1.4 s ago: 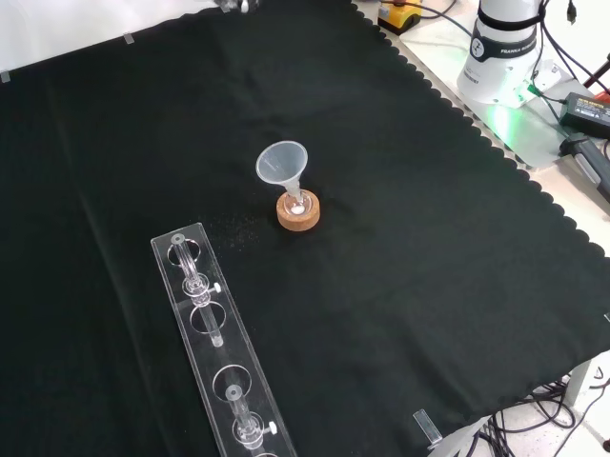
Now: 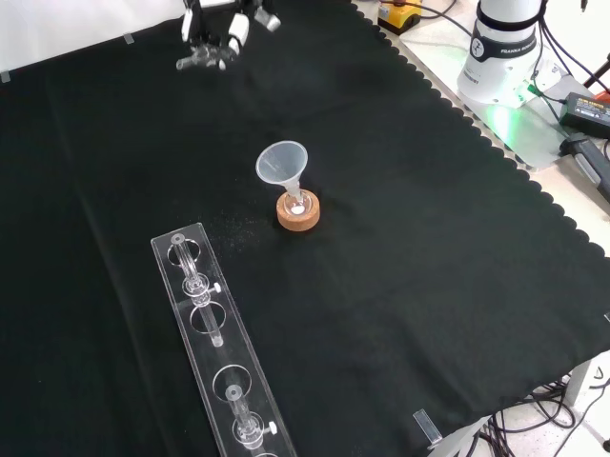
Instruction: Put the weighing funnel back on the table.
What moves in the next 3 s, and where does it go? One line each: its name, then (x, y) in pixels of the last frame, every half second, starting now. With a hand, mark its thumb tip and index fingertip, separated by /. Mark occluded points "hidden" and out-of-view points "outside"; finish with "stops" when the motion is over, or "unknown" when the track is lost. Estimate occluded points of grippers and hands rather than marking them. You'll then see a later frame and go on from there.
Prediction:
glass weighing funnel: (202, 58) (208, 94) (217, 117) (223, 124) (227, 128) stops
five-fingered robot hand: (222, 65)/(200, 55) (226, 100)/(205, 90) (234, 124)/(213, 112) (239, 129)/(210, 116) (243, 129)/(203, 116) (248, 103)/(182, 88) (263, 52)/(177, 49)

